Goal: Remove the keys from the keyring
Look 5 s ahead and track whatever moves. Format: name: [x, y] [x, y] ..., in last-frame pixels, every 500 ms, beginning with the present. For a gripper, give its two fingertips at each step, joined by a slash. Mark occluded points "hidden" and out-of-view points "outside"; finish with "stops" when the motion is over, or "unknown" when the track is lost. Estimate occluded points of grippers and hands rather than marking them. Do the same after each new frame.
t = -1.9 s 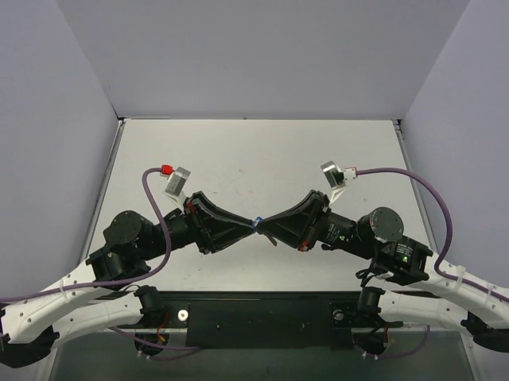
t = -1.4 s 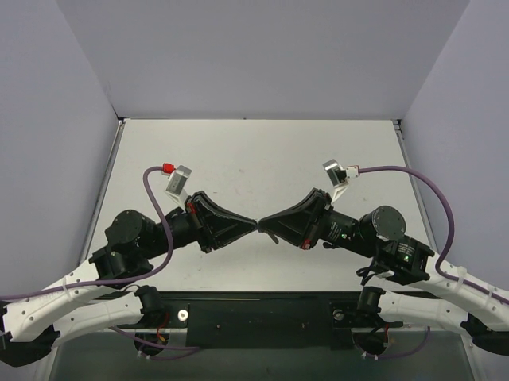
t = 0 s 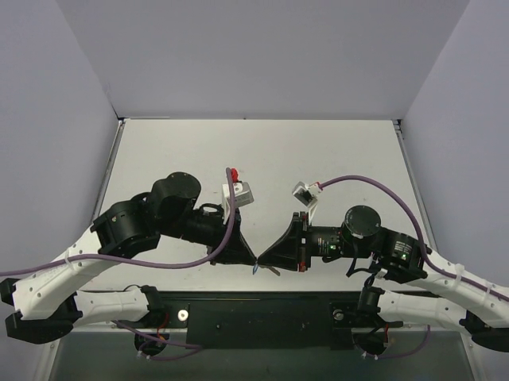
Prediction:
silver key: [270, 268] [268, 263] [263, 253] [259, 249] [256, 248] [256, 249] [256, 250] [256, 250] [256, 251] [258, 257] [265, 274]
blue key tag: [255, 269] [255, 262] [250, 251] [246, 248] [243, 247] [243, 247] [243, 248] [243, 248] [243, 248] [244, 256] [250, 277]
thin metal keyring: [257, 261] [256, 254] [251, 242] [247, 237] [245, 236] [245, 236] [245, 236] [245, 237] [244, 238] [245, 246] [250, 266]
robot's left gripper: [255, 261]/[255, 261] [242, 236]/[246, 247] [241, 229]/[240, 237] [242, 226]/[241, 232] [246, 227]/[246, 230] [245, 227]/[245, 229] [244, 226]/[243, 229] [245, 226]/[244, 228] [246, 228]/[246, 228] [245, 240]/[245, 240] [255, 263]/[255, 263]
robot's right gripper: [258, 259]/[258, 258] [257, 254]/[258, 253] [254, 242]/[254, 241] [250, 237]/[250, 235] [247, 236]/[246, 235] [246, 236]/[246, 235] [247, 235]/[247, 233] [248, 235]/[247, 233] [247, 235]/[247, 234] [246, 243]/[246, 242] [250, 266]/[251, 265]

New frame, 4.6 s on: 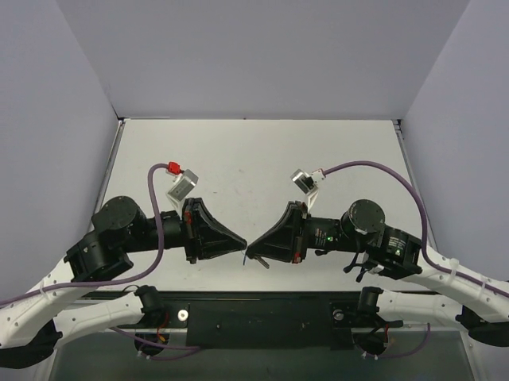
silver key: [259, 260] [266, 279] [266, 268] [275, 260] [267, 252] [264, 248] [263, 246] [260, 245] [260, 244] [259, 248] [260, 262]
blue key tag: [244, 259] [251, 282] [250, 265] [261, 257] [255, 247] [252, 242] [252, 243] [249, 241] [249, 239] [247, 246] [247, 257]
thin metal keyring: [245, 249] [251, 271] [253, 257] [264, 248] [257, 239] [254, 234] [254, 232] [252, 230] [252, 230] [251, 235] [252, 248]
robot's left gripper: [247, 244]/[247, 244] [255, 266]/[255, 266] [244, 231]/[248, 245] [244, 212]/[247, 220] [237, 217]/[238, 224] [237, 216]/[239, 220] [243, 218]/[245, 222] [247, 222]/[248, 226] [251, 225]/[251, 225] [251, 230]/[251, 230] [253, 245]/[253, 245]
robot's right gripper: [246, 248]/[246, 247] [250, 270]/[250, 269] [254, 258]/[254, 256] [271, 246]/[271, 245] [259, 239]/[259, 238] [255, 233]/[255, 232] [255, 231]/[255, 230] [252, 230]/[252, 229] [252, 230]/[252, 229] [251, 234]/[251, 233] [249, 249]/[249, 248]

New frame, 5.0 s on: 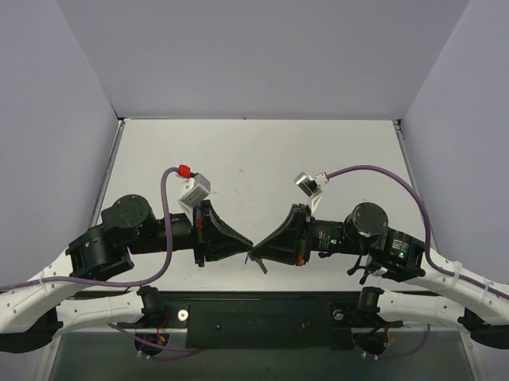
silver key: [260, 263] [264, 276] [266, 282] [265, 279] [260, 267] [259, 258] [258, 256] [258, 256] [258, 256] [260, 260] [259, 270]
blue key tag: [247, 258] [252, 272] [255, 280] [254, 274] [250, 260] [250, 250] [250, 248] [250, 248] [247, 248] [250, 252] [249, 264]
thin metal keyring: [252, 248] [257, 263] [259, 271] [258, 267] [254, 253] [254, 243] [254, 241] [254, 241] [254, 240] [256, 244] [254, 256]
robot's left gripper: [254, 246]/[254, 246] [257, 260]/[257, 260] [260, 271]/[260, 271] [252, 251]/[257, 262] [244, 232]/[250, 245] [242, 230]/[245, 238] [250, 231]/[252, 235] [252, 233]/[253, 235] [253, 234]/[253, 234] [257, 240]/[257, 240] [255, 253]/[255, 253]
robot's right gripper: [249, 250]/[250, 249] [253, 263]/[254, 262] [257, 275]/[257, 274] [256, 267]/[257, 266] [253, 255]/[254, 254] [254, 246]/[255, 245] [254, 243]/[254, 242] [254, 242]/[254, 241] [253, 242]/[253, 241] [254, 247]/[254, 246] [253, 258]/[253, 257]

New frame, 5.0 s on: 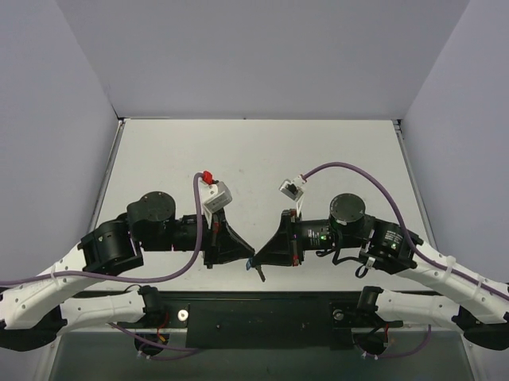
silver key: [259, 271] [261, 280] [258, 270] [252, 262] [252, 259] [250, 256] [249, 255] [248, 254] [248, 252] [252, 247] [256, 249]
blue key tag: [249, 264] [251, 274] [247, 265] [243, 255] [243, 250] [241, 248] [240, 247] [239, 248] [239, 248] hidden [239, 240]
thin metal keyring: [254, 256] [254, 268] [251, 258] [247, 248] [246, 243] [244, 239] stops
robot's left gripper: [255, 254]/[255, 254] [255, 265]/[255, 265] [244, 242]/[251, 254] [242, 233]/[249, 243] [228, 223]/[232, 233] [233, 232]/[235, 237] [241, 230]/[242, 233] stops
robot's right gripper: [253, 258]/[253, 257] [253, 269]/[254, 268] [250, 259]/[250, 259] [247, 249]/[248, 249] [247, 247]/[248, 246] [245, 243]/[246, 242] [244, 242]/[245, 241] [244, 242]/[244, 241] [242, 243]/[243, 240] [239, 243]/[241, 240] [240, 244]/[240, 243]

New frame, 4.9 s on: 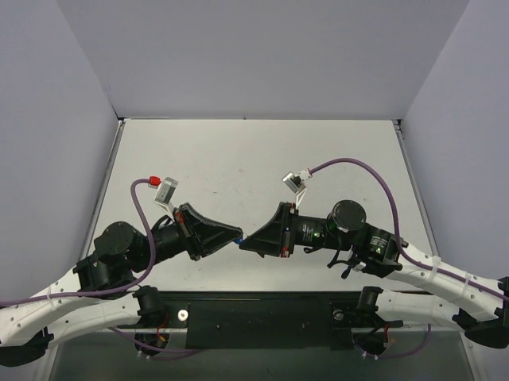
blue key tag: [239, 240] [239, 243] [244, 245] hidden [244, 237] hidden [247, 240] [245, 246] [246, 242] hidden [247, 247]
thin metal keyring: [243, 236] [244, 238] [248, 241] [252, 244] [255, 247] [255, 246] [252, 241] stops
robot's left gripper: [242, 231]/[242, 231] [242, 234]/[242, 234] [248, 240]/[248, 240] [251, 243]/[251, 243] [255, 247]/[255, 247] [256, 246]/[258, 247] [245, 234]/[251, 242] [238, 231]/[244, 238] [238, 229]/[243, 236] [246, 234]/[249, 240] [249, 238]/[249, 238]
robot's right gripper: [240, 244]/[240, 243] [241, 247]/[242, 246] [243, 249]/[244, 248] [245, 252]/[246, 251] [249, 255]/[250, 254] [251, 257]/[252, 256] [246, 249]/[247, 248] stops

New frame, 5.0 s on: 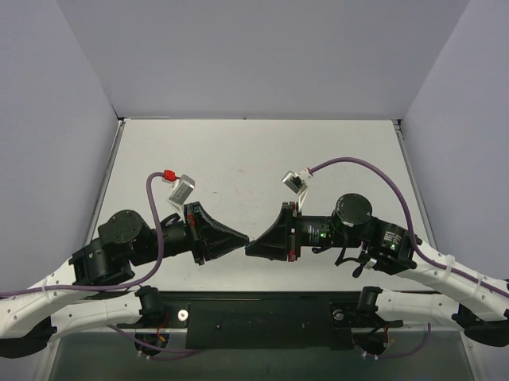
silver key: [262, 252] hidden [263, 251] [263, 252] [264, 252] [264, 252] hidden hidden hidden hidden [285, 244]
blue key tag: [247, 247] [251, 247] [253, 246] [253, 248] [252, 250] [252, 252] [246, 254] [239, 256] [233, 259] [229, 263] [232, 263]
thin metal keyring: [251, 240] [254, 239] [254, 240] [254, 241] [254, 242] [254, 244] [248, 245] [240, 247] [234, 250] [230, 253] [233, 254]
robot's left gripper: [249, 239]/[249, 239] [252, 239]/[252, 239] [251, 238]/[251, 238] [250, 239]/[250, 239] [250, 239]/[250, 239] [250, 242]/[250, 242] [244, 238]/[244, 238] [235, 240]/[235, 240] [233, 249]/[233, 249] [229, 252]/[229, 252] [232, 253]/[232, 253]
robot's right gripper: [245, 251]/[246, 250] [246, 256]/[248, 250] [251, 256]/[253, 249] [253, 252]/[253, 251] [253, 252]/[253, 251] [253, 251]/[254, 250] [267, 229]/[268, 228] [286, 219]/[288, 219] [278, 229]/[280, 229] [268, 229]/[279, 228] [269, 228]/[290, 226]

